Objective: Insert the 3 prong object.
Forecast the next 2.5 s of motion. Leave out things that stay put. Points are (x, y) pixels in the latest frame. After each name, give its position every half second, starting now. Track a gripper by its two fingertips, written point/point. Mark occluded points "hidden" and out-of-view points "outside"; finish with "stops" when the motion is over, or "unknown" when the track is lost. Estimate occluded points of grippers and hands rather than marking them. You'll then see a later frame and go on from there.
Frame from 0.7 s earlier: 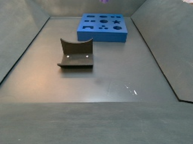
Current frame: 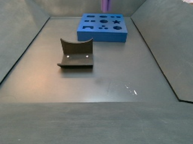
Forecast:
purple three-prong peg: (106, 4) (106, 7) (105, 9) (104, 12) (104, 13) (103, 16)
robot gripper: outside outside outside (100, 0)/(109, 1) (100, 1)/(109, 2) (99, 6)/(108, 8)

